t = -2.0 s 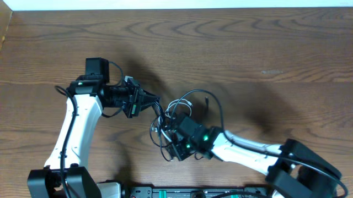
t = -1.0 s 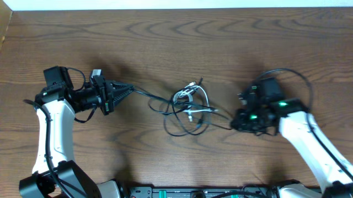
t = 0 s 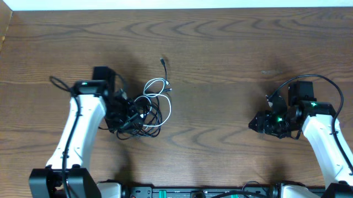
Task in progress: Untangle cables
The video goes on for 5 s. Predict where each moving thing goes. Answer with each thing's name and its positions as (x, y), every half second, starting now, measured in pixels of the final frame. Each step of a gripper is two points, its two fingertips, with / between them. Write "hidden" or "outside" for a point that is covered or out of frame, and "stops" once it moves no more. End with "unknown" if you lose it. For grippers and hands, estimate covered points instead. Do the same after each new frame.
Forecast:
black cable: (142, 115) (140, 117) (140, 117) (140, 117) (140, 117) (142, 116) (142, 114) (140, 109) (140, 109) (140, 109) (155, 108)
white cable: (154, 103) (153, 104) (153, 104) (153, 104) (153, 104) (153, 104) (151, 103) (140, 98) (140, 98) (141, 99) (158, 98)
left gripper: (139, 117)/(135, 122) (135, 109)/(128, 114) (138, 107)/(130, 112) (141, 105)/(133, 109) (145, 103)/(136, 106) (143, 103)/(136, 105) (141, 102)/(137, 104) (139, 100)/(138, 102) (138, 104)/(136, 106) (136, 108)/(133, 110) (146, 109)/(143, 111)
right gripper: (249, 124)/(250, 127) (245, 131)/(246, 134) (242, 134)/(242, 137) (239, 136)/(239, 138) (236, 138)/(236, 140) (234, 137)/(235, 140) (231, 136)/(231, 138) (221, 132)/(221, 134) (210, 138)/(211, 140) (206, 144)/(207, 147) (206, 149)/(207, 151)

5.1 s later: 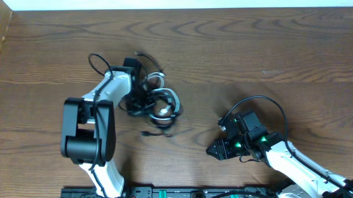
black cable: (158, 107) (186, 118) (197, 119) (202, 122) (199, 125) (171, 124) (166, 120) (181, 119) (197, 121) stops
white cable: (162, 97) (188, 106) (199, 108) (205, 111) (199, 113) (161, 114) (151, 109) (162, 108) (175, 111) stops
left gripper: (149, 109)/(146, 112) (174, 119)/(172, 121) (187, 122)/(185, 124) (192, 123)/(190, 125) (184, 122)/(181, 124) (148, 118)/(145, 120) (133, 115)/(131, 118) (145, 112)/(143, 118) (151, 110)/(148, 121) (151, 112)/(146, 122) (154, 117)/(148, 128)
right gripper: (206, 150)/(207, 152) (202, 134)/(204, 139) (212, 139)/(213, 146) (217, 141)/(218, 148) (223, 144)/(223, 149) (233, 142)/(234, 146) (247, 135)/(248, 139) (259, 126)/(267, 136) (258, 115)/(278, 133) (258, 110)/(279, 128) (258, 110)/(279, 128)

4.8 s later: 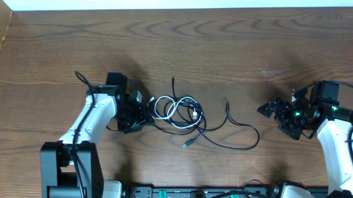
black cable: (197, 121) (197, 121) (197, 121) (197, 121) (197, 121) (197, 121) (197, 121) (197, 121) (197, 121) (196, 124) (195, 136)
white cable: (175, 111) (175, 111) (175, 111) (175, 111) (175, 111) (175, 111) (175, 111) (175, 111) (175, 111) (173, 111) (165, 118)
left gripper: (152, 114)/(145, 125) (158, 121)/(152, 134) (165, 120)/(159, 134) (169, 119)/(164, 132) (169, 119)/(163, 132) (169, 119)/(163, 132) (174, 119)/(168, 133) (189, 120)/(183, 133) (204, 121)/(197, 133) (205, 132)/(200, 136) (196, 141)/(192, 144)
right gripper: (258, 110)/(279, 128) (258, 110)/(279, 128) (258, 110)/(279, 128) (258, 110)/(279, 128) (249, 116)/(267, 130) (233, 127)/(247, 135) (224, 132)/(234, 137) (225, 126)/(230, 134) (226, 121)/(227, 131) (229, 123)/(229, 131) (210, 119)/(211, 122)

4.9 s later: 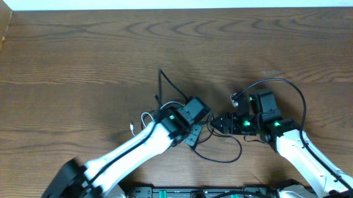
black cable: (194, 134) (200, 146) (198, 148) (194, 147) (191, 146) (186, 146) (180, 146) (177, 146) (178, 148) (178, 148) (177, 143)
white cable: (161, 117) (182, 123) (189, 131) (188, 139) (187, 143) (183, 145) (180, 146) (177, 147) (176, 147) (175, 146) (173, 140)
left gripper: (195, 144)/(191, 146) (199, 133)/(196, 136) (200, 126)/(198, 129) (198, 122)/(197, 124) (198, 119)/(197, 122) (198, 117)/(197, 120) (198, 116)/(197, 119) (197, 116)/(196, 119) (196, 118)/(195, 121) (195, 119)/(193, 122) (194, 113)/(193, 115)
right gripper: (211, 122)/(212, 125) (208, 110)/(208, 113) (209, 112)/(209, 115) (211, 122)/(212, 124) (211, 128)/(212, 131) (205, 133)/(206, 136) (199, 137)/(200, 141) (197, 139)/(198, 143) (199, 136)/(201, 141) (202, 134)/(205, 140) (206, 135)/(210, 140)

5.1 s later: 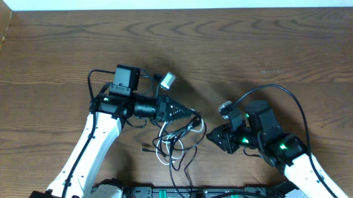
black cable: (176, 142) (178, 138) (179, 138) (178, 138) (176, 137) (176, 136) (177, 134) (184, 134) (199, 137) (211, 139) (219, 138)
white cable: (173, 139) (168, 137) (168, 136) (168, 135) (167, 133) (167, 131) (167, 129) (180, 127) (196, 122) (212, 116) (225, 112)
left gripper: (194, 112)/(192, 114) (190, 106)/(189, 108) (191, 107)/(190, 109) (194, 107)/(193, 109) (195, 107)/(194, 109) (196, 106)/(194, 108) (193, 106)/(190, 110) (193, 108)/(186, 121) (192, 112)/(190, 121) (197, 117)/(199, 124) (212, 122)/(213, 129)
right gripper: (206, 135)/(211, 140) (205, 135)/(213, 141) (204, 130)/(213, 136) (195, 124)/(203, 132) (190, 125)/(199, 133) (189, 120)/(196, 126) (195, 109)/(198, 113) (208, 106)/(210, 109) (209, 101)/(211, 101) (219, 93)/(221, 91) (236, 85)/(239, 83)

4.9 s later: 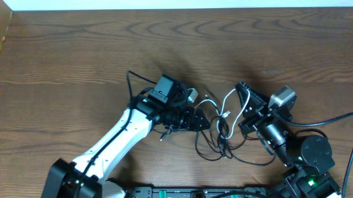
black cable: (218, 138) (222, 138) (222, 137) (211, 134) (199, 129) (184, 128) (173, 127) (181, 125) (191, 129) (202, 137) (204, 138)
white cable: (224, 112) (229, 111) (228, 111) (219, 107) (215, 101) (252, 107) (268, 106) (244, 89) (236, 86) (238, 93) (239, 96)
left gripper: (208, 121)/(210, 128) (228, 127)/(226, 136) (230, 130)/(229, 136) (208, 137)/(205, 140) (179, 137)/(176, 140) (158, 133)/(155, 135) (147, 130)/(144, 132) (155, 123)/(153, 125) (169, 123)/(168, 125) (188, 127)/(187, 130) (204, 125)/(202, 131)
right gripper: (236, 85)/(239, 83) (236, 86)/(238, 83) (236, 86)/(238, 84) (235, 88)/(237, 85) (245, 80)/(249, 78) (299, 84)/(303, 83) (318, 79)/(322, 78) (267, 49)/(270, 46) (242, 45)/(243, 41) (234, 57)/(235, 53) (231, 62)/(231, 59)

